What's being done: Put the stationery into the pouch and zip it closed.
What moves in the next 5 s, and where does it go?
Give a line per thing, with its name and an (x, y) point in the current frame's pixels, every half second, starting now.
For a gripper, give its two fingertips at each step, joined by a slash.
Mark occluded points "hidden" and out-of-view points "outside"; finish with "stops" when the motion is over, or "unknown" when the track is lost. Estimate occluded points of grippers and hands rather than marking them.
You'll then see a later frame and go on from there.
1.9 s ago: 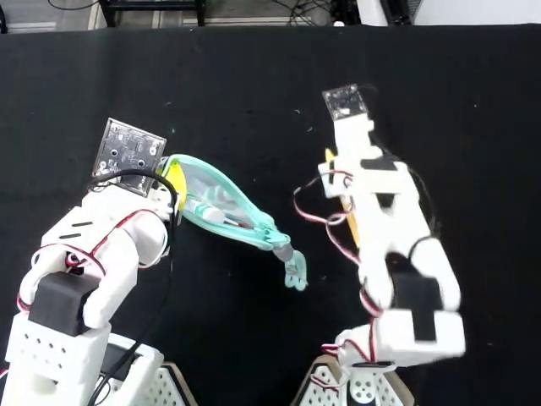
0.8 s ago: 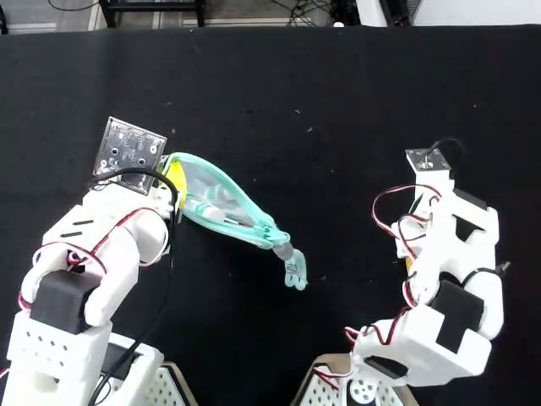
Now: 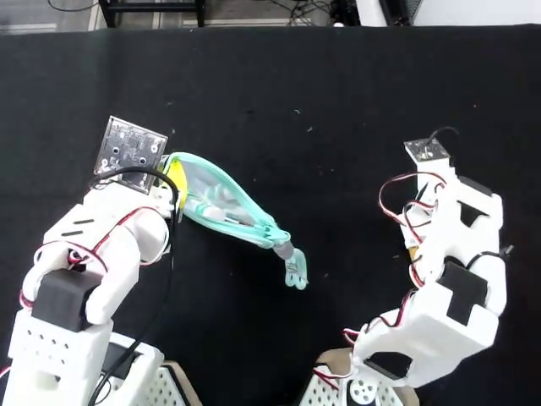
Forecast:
yellow pen: (417, 242) (426, 215) (434, 188) (360, 167) (285, 146) (223, 133) (213, 150) (204, 167) stops
teal mesh zipper pouch: (217, 202) (217, 202) (217, 202) (216, 199) (214, 197) (213, 194) (213, 192) stops
left gripper: (168, 161)/(177, 160) (168, 161)/(176, 160) (167, 162)/(176, 161) (164, 159)/(173, 158) (161, 156)/(169, 155) (158, 154)/(167, 152) (158, 151)/(167, 150) stops
right gripper: (413, 226)/(423, 226) (421, 196)/(434, 196) (430, 166)/(446, 166) (350, 146)/(369, 143) (269, 126)/(292, 120) (205, 113)/(232, 103) (209, 129)/(243, 109) (212, 144)/(253, 115) (238, 181)/(280, 148) (270, 223)/(311, 189) (270, 243)/(307, 207)

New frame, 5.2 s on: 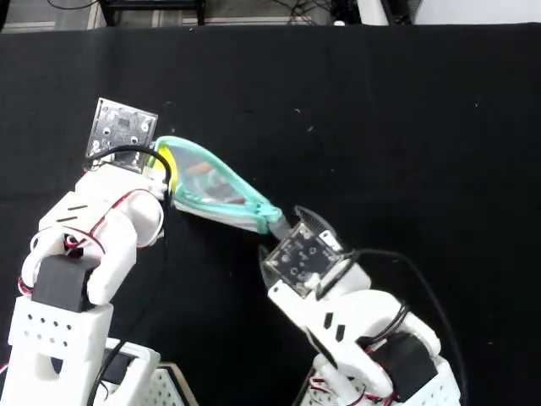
yellow pen: (200, 168) (200, 168) (200, 169) (199, 169) (198, 169) (198, 172) (201, 184) (218, 191) (257, 189) (252, 189) (240, 199)
teal mesh zipper pouch: (211, 187) (211, 187) (211, 188) (211, 188) (211, 188) (211, 187) (212, 175) (227, 168) (262, 171) (255, 169) (245, 185)
left gripper: (156, 147)/(164, 145) (156, 147)/(164, 145) (156, 148)/(165, 146) (156, 148)/(165, 146) (155, 148)/(164, 146) (144, 151)/(158, 149) (101, 144)/(134, 142) (103, 140)/(148, 139) (176, 140)/(216, 145) (159, 137)/(203, 138) (155, 139)/(193, 135)
right gripper: (261, 246)/(296, 207) (253, 238)/(277, 208) (280, 233)/(293, 216) (269, 227)/(285, 207) (268, 225)/(278, 210) (274, 212)/(284, 197) (275, 181)/(285, 168) (286, 166)/(296, 152) (314, 173)/(325, 156) (303, 170)/(318, 151) (256, 143)/(270, 126)

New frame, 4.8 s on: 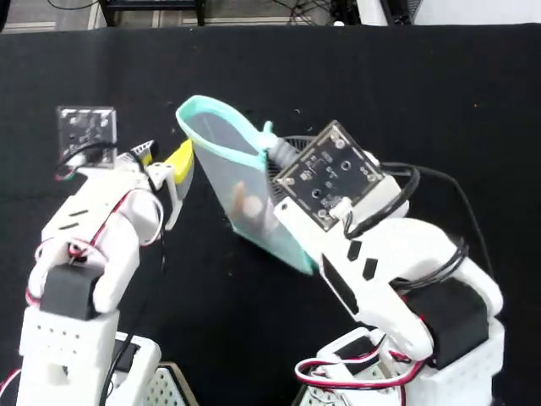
yellow pen: (239, 200) (240, 198) (238, 173) (222, 220) (198, 234) (183, 218) (191, 198) (184, 199) (174, 210) (167, 191) (164, 180)
teal mesh zipper pouch: (245, 184) (246, 186) (231, 149) (224, 198) (211, 208) (204, 193) (196, 171) (192, 176) (173, 188) (167, 171) (166, 161)
left gripper: (154, 143)/(191, 140) (157, 133)/(196, 128) (154, 156)/(191, 154) (150, 158)/(187, 155) (127, 178)/(179, 177) (132, 179)/(192, 182) (144, 166)/(203, 169) (153, 166)/(209, 179) (165, 171)/(214, 198) (152, 161)/(198, 182) (146, 159)/(193, 174)
right gripper: (268, 156)/(281, 138) (239, 124)/(252, 107) (258, 108)/(271, 92) (222, 141)/(236, 124) (204, 136)/(217, 120) (201, 119)/(215, 104) (200, 111)/(214, 96) (189, 122)/(203, 107) (170, 136)/(184, 121) (174, 144)/(188, 128) (182, 150)/(197, 134)

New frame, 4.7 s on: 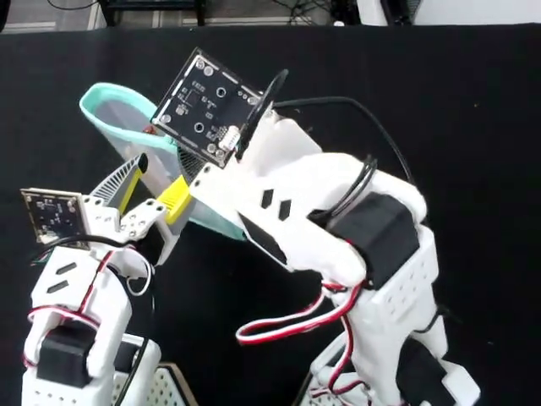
yellow pen: (164, 181) (165, 179) (165, 177) (166, 176) (161, 177) (147, 175) (142, 172) (141, 171) (142, 169) (147, 165) (153, 161)
teal mesh zipper pouch: (167, 162) (166, 161) (164, 159) (161, 157) (155, 154) (146, 149) (146, 146) (145, 146) (147, 148) (155, 149) (165, 148)
left gripper: (144, 156)/(190, 172) (148, 161)/(194, 175) (152, 167)/(198, 178) (159, 170)/(202, 182) (167, 164)/(202, 185) (139, 163)/(176, 171) (139, 169)/(152, 170) (138, 168)/(165, 169) (138, 160)/(173, 167) (145, 163)/(175, 169) (154, 169)/(176, 171)
right gripper: (178, 147)/(192, 131) (186, 152)/(200, 136) (194, 157)/(208, 141) (198, 162)/(213, 146) (188, 166)/(206, 148) (184, 168)/(203, 150) (198, 156)/(217, 136) (189, 166)/(208, 146) (186, 178)/(203, 162) (197, 181)/(212, 165) (211, 180)/(224, 164)

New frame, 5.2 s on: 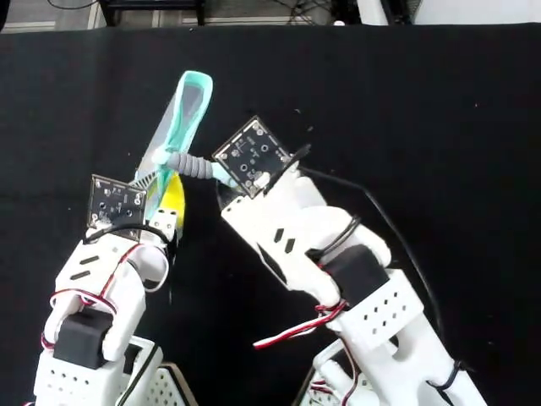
left gripper: (158, 172)/(176, 173) (157, 173)/(175, 173) (157, 174)/(174, 174) (157, 174)/(173, 176) (157, 175)/(173, 177) (154, 174)/(169, 177) (151, 174)/(166, 176) (148, 173)/(162, 175) (144, 172)/(157, 173) (142, 171)/(157, 173) (150, 172)/(165, 175)
right gripper: (216, 180)/(229, 164) (206, 182)/(219, 166) (195, 184)/(210, 168) (188, 187)/(202, 171) (191, 192)/(203, 175) (185, 190)/(199, 172) (180, 188)/(195, 168) (171, 184)/(187, 165) (160, 180)/(176, 162) (167, 169)/(181, 153) (190, 148)/(202, 133)

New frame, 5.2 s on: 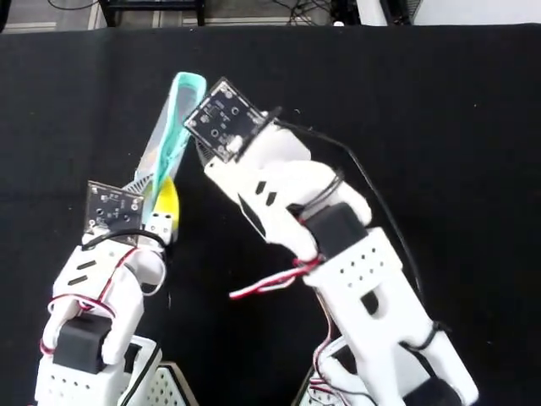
yellow pen: (155, 159) (161, 156) (161, 158) (163, 160) (163, 160) (167, 162) (163, 160) (163, 156) (168, 140) (173, 142) (191, 143)
teal mesh zipper pouch: (168, 151) (173, 152) (177, 155) (178, 160) (178, 160) (182, 164) (176, 161) (174, 160) (175, 158) (192, 171) (210, 173)
left gripper: (155, 173)/(169, 176) (169, 173)/(180, 177) (171, 176)/(182, 180) (171, 182)/(182, 186) (172, 182)/(183, 186) (176, 184)/(186, 189) (166, 187)/(177, 190) (166, 189)/(178, 191) (185, 180)/(195, 185) (238, 176)/(247, 181) (254, 173)/(269, 184)
right gripper: (196, 140)/(208, 125) (207, 124)/(219, 111) (225, 105)/(236, 94) (250, 74)/(261, 67) (254, 73)/(265, 66) (269, 87)/(282, 79) (307, 95)/(331, 84) (319, 132)/(343, 125) (333, 197)/(345, 195) (356, 211)/(365, 211) (356, 211)/(365, 211)

